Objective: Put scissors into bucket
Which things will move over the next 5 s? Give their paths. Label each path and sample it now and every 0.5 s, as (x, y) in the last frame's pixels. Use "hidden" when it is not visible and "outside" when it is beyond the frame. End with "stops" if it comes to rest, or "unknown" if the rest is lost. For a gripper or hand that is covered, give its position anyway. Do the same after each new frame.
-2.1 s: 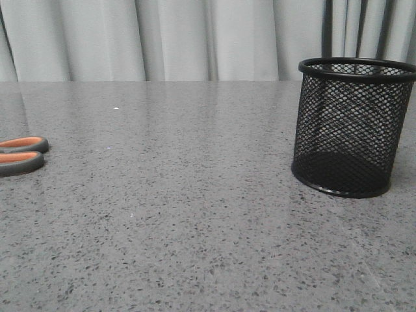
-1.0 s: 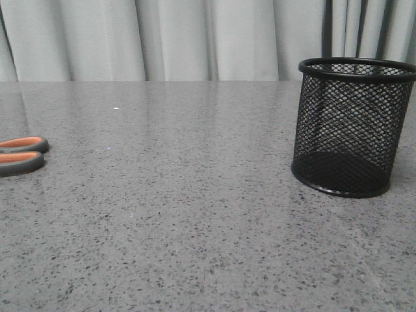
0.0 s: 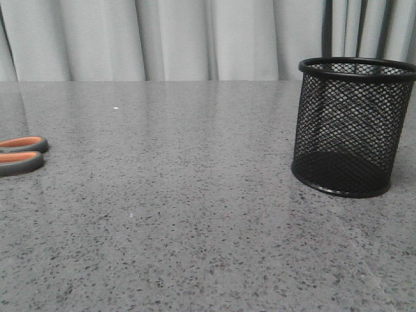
scissors with gray and orange handles: (20, 156) (20, 156) (20, 156) (20, 156) (20, 156) (20, 159) (31, 81) (42, 3) hidden hidden hidden

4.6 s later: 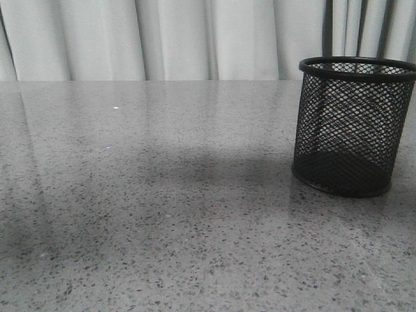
scissors with gray and orange handles: hidden hidden (365, 12) (386, 65) (378, 95) (372, 100) stops

